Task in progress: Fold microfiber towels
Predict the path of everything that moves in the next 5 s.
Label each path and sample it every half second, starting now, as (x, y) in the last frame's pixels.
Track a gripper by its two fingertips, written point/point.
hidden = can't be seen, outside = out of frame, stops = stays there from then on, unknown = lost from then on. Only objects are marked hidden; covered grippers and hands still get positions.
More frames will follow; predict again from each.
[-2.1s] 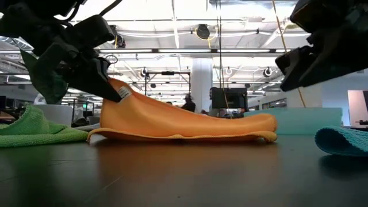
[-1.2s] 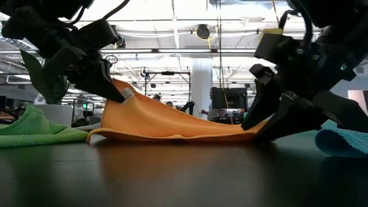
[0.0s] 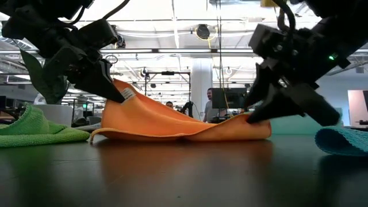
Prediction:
orange microfiber towel: (175, 121) (176, 122) (176, 122) (178, 122) (181, 123) (183, 124) (183, 124) (185, 122) (193, 114) (194, 112) (196, 115)
left gripper: (122, 102)/(124, 99) (122, 102)/(124, 99) (122, 102)/(124, 99) (122, 102)/(124, 99) (122, 102)/(124, 99) (122, 102)/(124, 99) (122, 102)/(125, 98) (126, 97)/(128, 94) (140, 81)/(142, 79) (142, 81)/(144, 78) (146, 89)/(148, 86)
right gripper: (248, 122)/(243, 108) (255, 128)/(250, 116) (264, 126)/(259, 116) (273, 117)/(264, 111) (281, 107)/(270, 106) (290, 98)/(275, 101) (275, 115)/(266, 114) (259, 122)/(255, 118) (244, 91)/(242, 88) (251, 85)/(248, 82) (252, 88)/(250, 85)

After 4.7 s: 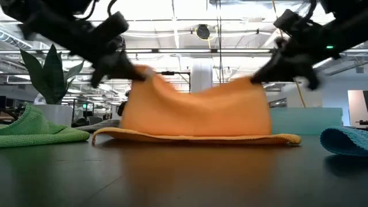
orange microfiber towel: (194, 112) (197, 117) (194, 122) (191, 126) (188, 130) (187, 131) (186, 133) (184, 133) (180, 133) (177, 133) (166, 134)
left gripper: (143, 81)/(145, 78) (148, 94)/(150, 91) (127, 105)/(131, 101) (106, 116)/(111, 110) (92, 124)/(97, 117) (103, 118)/(108, 112) (115, 112)/(118, 108) (120, 109)/(123, 106) (118, 111)/(121, 108) (114, 116)/(117, 114) (106, 124)/(110, 122)
right gripper: (253, 83)/(251, 80) (252, 92)/(250, 89) (267, 108)/(264, 104) (282, 124)/(278, 118) (291, 135)/(285, 128) (273, 125)/(268, 120) (255, 116)/(252, 112) (239, 109)/(237, 106) (227, 107)/(224, 104) (225, 114)/(223, 111) (231, 121)/(229, 118)

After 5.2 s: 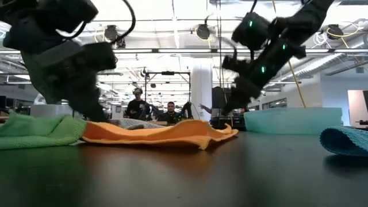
orange microfiber towel: (158, 134) (158, 134) (182, 135) (200, 136) (197, 137) (202, 138) (223, 140) (226, 140) stops
left gripper: (103, 124)/(107, 122) (140, 119)/(143, 117) (151, 124)/(154, 122) (161, 122)/(164, 120) (169, 103)/(172, 99) (171, 124)/(174, 121) (158, 127)/(161, 125) (160, 131)/(163, 129) (167, 131)/(170, 129) (181, 125)/(184, 122) (182, 132)/(184, 129)
right gripper: (224, 114)/(222, 112) (210, 122)/(208, 118) (230, 125)/(228, 122) (248, 123)/(245, 120) (252, 111)/(249, 109) (255, 135)/(252, 132) (289, 131)/(286, 128) (256, 131)/(253, 128) (237, 124)/(234, 120) (241, 105)/(237, 101) (271, 140)/(249, 132)

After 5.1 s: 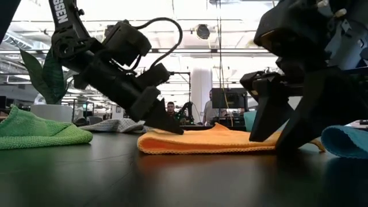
orange microfiber towel: (227, 140) (215, 136) (211, 130) (207, 125) (205, 122) (209, 123) (211, 125) (210, 125) (204, 105) (202, 103) (208, 121)
left gripper: (181, 135)/(183, 132) (168, 122)/(175, 112) (165, 119)/(171, 110) (162, 117)/(167, 109) (158, 115)/(162, 108) (160, 115)/(163, 109) (162, 116)/(165, 111) (161, 118)/(164, 113) (136, 78)/(140, 72) (138, 63)/(141, 59) (155, 103)/(157, 100)
right gripper: (278, 150)/(252, 140) (244, 140)/(247, 120) (238, 133)/(239, 118) (232, 126)/(230, 117) (228, 121)/(225, 117) (262, 131)/(250, 114) (288, 134)/(267, 117) (287, 136)/(275, 119) (281, 103)/(279, 95) (256, 71)/(253, 67) (251, 103)/(248, 99)

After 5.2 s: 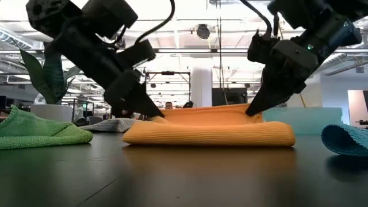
orange microfiber towel: (210, 128) (214, 131) (215, 133) (213, 134) (213, 134) (210, 135) (206, 136) (201, 136) (194, 135) (185, 135) (177, 135)
left gripper: (162, 119)/(164, 116) (160, 122)/(163, 118) (168, 99)/(171, 95) (162, 122)/(165, 118) (167, 104)/(172, 96) (166, 104)/(170, 98) (165, 104)/(169, 101) (162, 109)/(165, 106) (155, 121)/(159, 117) (157, 126)/(161, 122) (161, 129)/(164, 126)
right gripper: (250, 116)/(246, 112) (254, 123)/(251, 120) (258, 100)/(254, 97) (265, 124)/(261, 121) (244, 101)/(240, 96) (251, 102)/(242, 93) (258, 104)/(245, 91) (264, 105)/(250, 92) (267, 105)/(260, 99) (256, 112)/(250, 107) (240, 121)/(236, 116)

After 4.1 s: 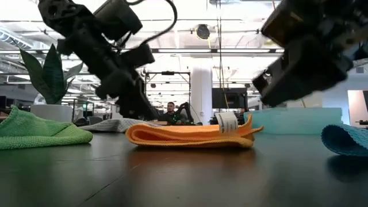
orange microfiber towel: (192, 135) (183, 135) (175, 135) (164, 134) (159, 133) (159, 133) (173, 133) (190, 133) (203, 132) (206, 133) (206, 135)
left gripper: (154, 123)/(158, 119) (158, 126)/(162, 123) (162, 129)/(165, 126) (160, 131)/(164, 129) (154, 128)/(158, 125) (142, 132)/(148, 130) (137, 132)/(144, 131) (133, 130)/(141, 129) (142, 118)/(149, 116) (160, 114)/(166, 109) (162, 132)/(171, 126)
right gripper: (268, 105)/(262, 100) (253, 114)/(247, 109) (237, 123)/(233, 117) (226, 133)/(223, 128) (217, 120)/(214, 117) (209, 126)/(206, 123) (225, 127)/(222, 124) (247, 126)/(243, 123) (264, 126)/(259, 123) (262, 118)/(257, 115) (252, 105)/(248, 101)

